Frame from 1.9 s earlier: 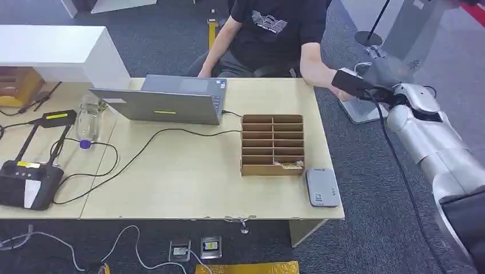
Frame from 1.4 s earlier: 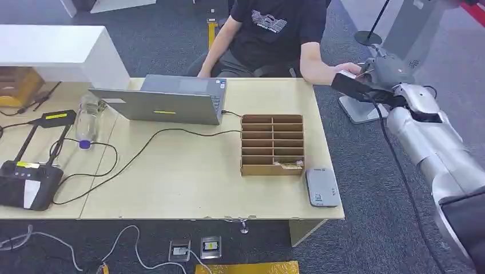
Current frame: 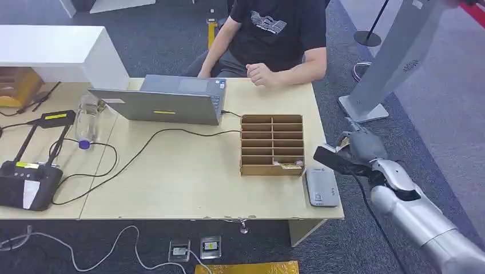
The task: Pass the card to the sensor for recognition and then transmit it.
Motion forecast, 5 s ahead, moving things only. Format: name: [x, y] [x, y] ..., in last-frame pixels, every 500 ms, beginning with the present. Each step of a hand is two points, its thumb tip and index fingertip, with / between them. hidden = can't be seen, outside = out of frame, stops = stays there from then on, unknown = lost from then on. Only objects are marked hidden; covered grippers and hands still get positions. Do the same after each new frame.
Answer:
tan printed card: [344, 143] [342, 159] [339, 170] [333, 177] [351, 160] [399, 98] [401, 71] [359, 86] [320, 101] [310, 96] [284, 91]
robot hand: [340, 149]/[340, 141] [336, 164]/[339, 156] [335, 175]/[335, 168] [330, 183]/[328, 176] [349, 167]/[346, 159] [398, 106]/[392, 96] [402, 78]/[395, 67] [361, 92]/[356, 82] [322, 109]/[321, 97] [318, 115]/[320, 92] [324, 136]/[327, 104]
human hand on the right: [247, 66]/[249, 74] [244, 68]/[246, 76] [244, 69]/[246, 77] [243, 69]/[246, 77] [244, 68]/[246, 76] [277, 58]/[279, 67] [343, 53]/[349, 63] [348, 73]/[358, 77] [316, 97]/[327, 92] [307, 91]/[317, 90] [282, 86]/[289, 88]

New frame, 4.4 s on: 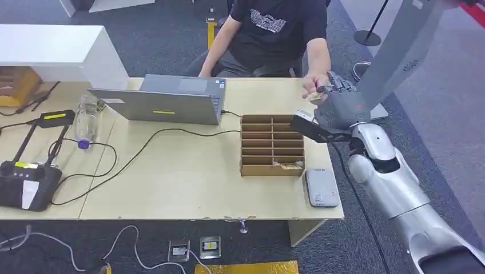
tan printed card: [315, 97] [289, 92] [263, 86] [246, 83] stops
robot hand: [317, 111]/[318, 89] [323, 132]/[326, 102] [328, 154]/[333, 114] [323, 176]/[329, 130] [304, 190]/[308, 145] [291, 188]/[291, 146] [281, 186]/[281, 145] [280, 187]/[280, 147] [278, 185]/[278, 145] [279, 182]/[280, 144] [287, 179]/[289, 141]
human hand on the right: [312, 92]/[323, 91] [287, 87]/[295, 89] [263, 81]/[266, 87] [247, 79]/[248, 87] stops

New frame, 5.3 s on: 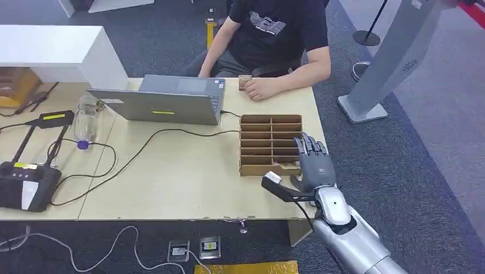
tan paper card: [289, 167] [289, 167] [288, 167] hidden hidden hidden hidden hidden hidden hidden [293, 85]
robot hand: [292, 177]/[296, 139] [290, 179]/[294, 140] [285, 184]/[288, 145] [283, 183]/[284, 153] [284, 178]/[283, 163] [287, 163]/[285, 157] [293, 133]/[289, 126] [299, 107]/[294, 100] [301, 97]/[297, 90] [304, 88]/[301, 80] [304, 100]/[304, 79]
human hand on the right: [247, 81]/[246, 89] [247, 81]/[246, 89] [247, 81]/[246, 89] [247, 81]/[246, 89] [247, 81]/[246, 89] [247, 82]/[246, 89] [246, 84]/[246, 91] [249, 85]/[251, 92] [270, 79]/[274, 88] [292, 73]/[297, 83] [291, 79]/[289, 87]

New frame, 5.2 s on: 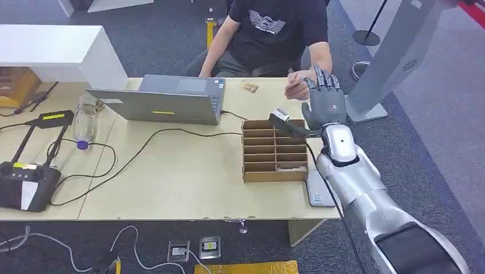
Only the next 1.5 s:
tan paper card: [293, 85] [257, 83] [250, 83] [249, 84]
robot hand: [304, 104]/[305, 78] [305, 108]/[320, 72] outside outside
human hand on the right: [290, 81]/[286, 89] [255, 77]/[256, 84] [248, 77]/[249, 83] [248, 77]/[249, 83]

